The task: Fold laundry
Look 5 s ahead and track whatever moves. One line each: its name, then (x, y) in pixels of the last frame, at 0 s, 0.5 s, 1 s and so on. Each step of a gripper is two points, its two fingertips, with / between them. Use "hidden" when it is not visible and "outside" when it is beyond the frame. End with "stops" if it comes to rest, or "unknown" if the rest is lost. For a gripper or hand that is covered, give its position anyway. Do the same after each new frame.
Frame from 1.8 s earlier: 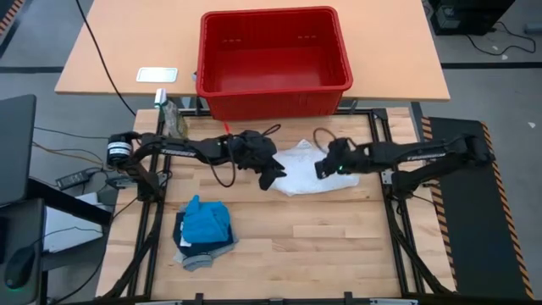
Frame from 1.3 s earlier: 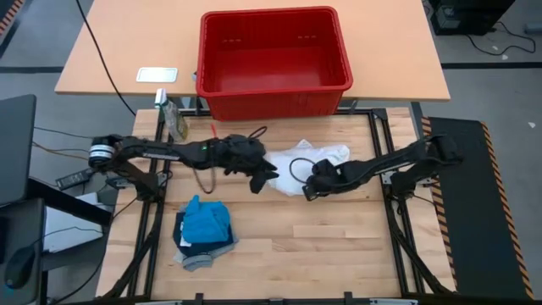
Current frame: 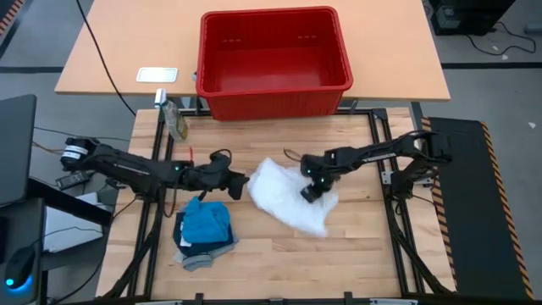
red plastic basket: (274, 63) (274, 63) (274, 63) (274, 63) (271, 69) (270, 76) (271, 80) (273, 85) stops
white towel: (292, 197) (290, 203) (288, 210) (286, 213) (286, 213) (286, 213) (286, 213) (286, 213) (286, 213) (291, 215) (299, 219)
robot's left gripper: (245, 175)/(249, 178) (254, 168)/(258, 170) (246, 99)/(251, 101) (232, 79)/(237, 81) (237, 103)/(242, 106) (235, 120)/(240, 123) (239, 130)/(244, 134) (246, 171)/(250, 176) (245, 194)/(251, 198) (250, 208)/(256, 213) (254, 205)/(267, 216)
robot's right gripper: (310, 198)/(314, 195) (297, 184)/(298, 181) (300, 107)/(301, 105) (308, 59)/(312, 57) (311, 92)/(315, 90) (310, 99)/(314, 96) (315, 113)/(320, 110) (311, 129)/(315, 125) (311, 118)/(316, 113) (316, 182)/(325, 172) (308, 202)/(317, 194)

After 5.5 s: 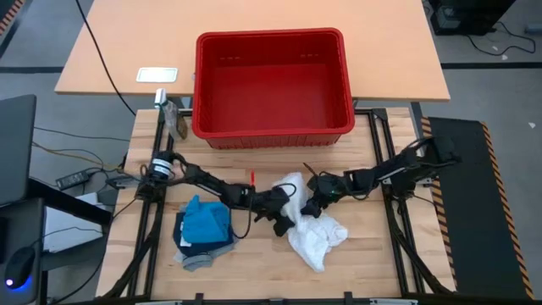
white towel: (307, 222) (307, 219) (303, 204) (288, 141) (275, 93) (272, 107) (271, 111) stops
robot's left gripper: (288, 212)/(295, 224) (294, 219)/(295, 221) (294, 203)/(294, 205) (282, 122)/(283, 124) (265, 92)/(267, 93) (251, 119)/(256, 120) (241, 113)/(248, 117) (240, 113)/(247, 119) (239, 161)/(248, 165) (211, 203)/(220, 207) (192, 220)/(200, 226)
robot's right gripper: (299, 214)/(305, 207) (298, 215)/(298, 214) (294, 197)/(294, 197) (286, 106)/(287, 105) (267, 71)/(268, 70) (270, 99)/(273, 97) (273, 87)/(282, 80) (270, 80)/(274, 72) (261, 133)/(260, 123) (251, 172)/(251, 162) (251, 199)/(256, 191)

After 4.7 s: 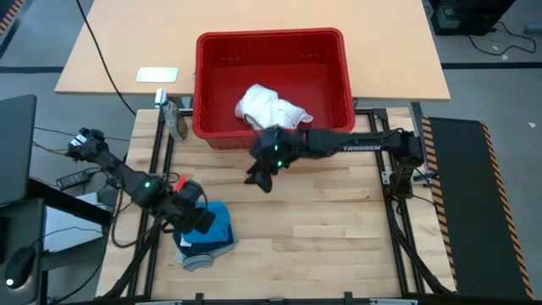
stack of blue and grey clothes: (204, 233) (206, 233) (222, 230) (242, 225) (242, 225) (246, 225) (268, 226) (275, 226) (277, 226) (279, 225) (277, 176)
robot's left gripper: (200, 212)/(209, 217) (186, 223)/(195, 230) (207, 228)/(213, 234) (219, 222)/(224, 227) (208, 218)/(218, 228) (219, 222)/(230, 233) (247, 226)/(256, 236) (262, 221)/(269, 231) (266, 220)/(270, 225) (268, 217)/(270, 219) (263, 184)/(264, 186)
robot's right gripper: (245, 183)/(248, 174) (251, 203)/(256, 195) (254, 210)/(259, 202) (274, 212)/(280, 204) (262, 211)/(271, 203) (264, 214)/(274, 206) (272, 214)/(284, 208) (276, 220)/(284, 218) (282, 221)/(286, 220) (276, 219)/(279, 219) (269, 182)/(270, 182)

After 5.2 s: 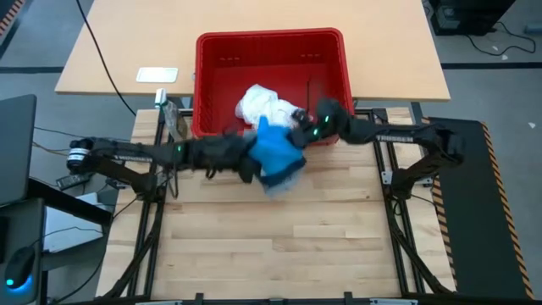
red plastic basket: (273, 88) (273, 88) (273, 88) (273, 88) (273, 88) (273, 88) (268, 69) (265, 47) stops
white towel: (271, 111) (271, 111) (271, 112) (271, 113) (271, 113) (271, 113) (267, 86) (263, 63) stops
stack of blue and grey clothes: (276, 156) (267, 91) (266, 101) (267, 103) (267, 103) (267, 103) (264, 75) (263, 51) stops
robot's left gripper: (266, 158)/(267, 160) (256, 94)/(259, 95) (244, 103)/(249, 104) (239, 79)/(244, 85) (254, 138)/(254, 149) (256, 154)/(258, 163) (251, 110)/(255, 119) (250, 80)/(255, 87) (244, 70)/(250, 78) (272, 97)/(275, 106) (291, 128)/(295, 138)
robot's right gripper: (271, 156)/(271, 156) (268, 89)/(269, 90) (275, 100)/(283, 102) (286, 72)/(295, 67) (299, 132)/(297, 125) (305, 150)/(305, 149) (307, 105)/(307, 105) (313, 81)/(313, 80) (316, 74)/(316, 74) (325, 107)/(325, 107) (349, 145)/(349, 145)

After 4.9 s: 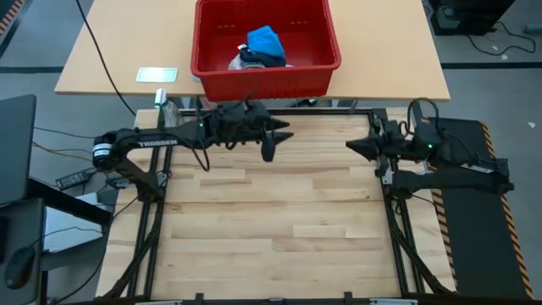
robot's left gripper: (289, 123)/(292, 133) (300, 144)/(304, 154) (302, 147)/(306, 156) (301, 146)/(306, 154) (283, 142)/(287, 151) (243, 156)/(245, 165) (220, 163)/(221, 171) (208, 165)/(209, 173) (212, 163)/(213, 171) (213, 171)/(213, 171) (211, 169)/(211, 169)
robot's right gripper: (344, 142)/(344, 142) (363, 154)/(363, 154) (347, 166)/(347, 166) (346, 167)/(346, 167) (342, 165)/(342, 165) (339, 171)/(339, 170) (339, 172)/(339, 172) (339, 170)/(339, 169) (338, 168)/(338, 168) (338, 169)/(338, 168) (340, 163)/(340, 163)

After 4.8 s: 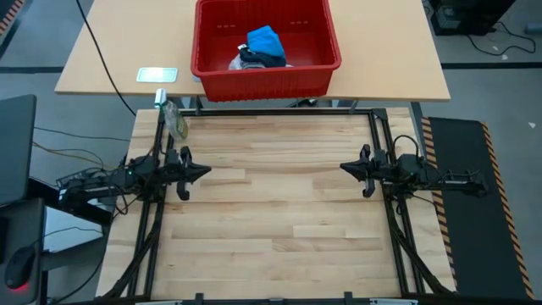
robot's right gripper: (340, 166)/(340, 165) (341, 164)/(341, 164) (341, 169)/(341, 169) (345, 174)/(345, 173) (344, 172)/(344, 172) (343, 173)/(343, 172) (342, 175)/(342, 174) (341, 185)/(341, 185) (341, 186)/(341, 185) (339, 180)/(339, 179) (339, 180)/(339, 179)

